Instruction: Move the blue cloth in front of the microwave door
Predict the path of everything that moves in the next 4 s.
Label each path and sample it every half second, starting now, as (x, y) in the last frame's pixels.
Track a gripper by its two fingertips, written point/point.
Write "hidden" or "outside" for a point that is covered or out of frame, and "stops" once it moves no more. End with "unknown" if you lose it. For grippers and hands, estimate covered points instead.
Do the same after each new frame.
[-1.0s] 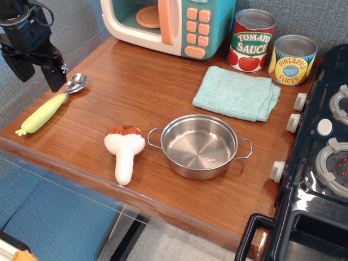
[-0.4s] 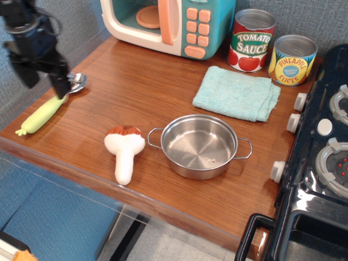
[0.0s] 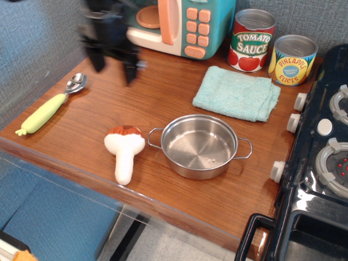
light blue folded cloth: (237, 94) (237, 94) (237, 94) (236, 94) (228, 94) (171, 85) (136, 78) (135, 80) (134, 82)
black robot gripper: (99, 71)/(129, 84) (170, 70)/(201, 86) (217, 71)/(250, 86) (218, 90)/(248, 104) (211, 90)/(239, 104) (156, 80)/(180, 93) (122, 73)/(144, 85) (116, 61)/(140, 73) (109, 48)/(136, 61)

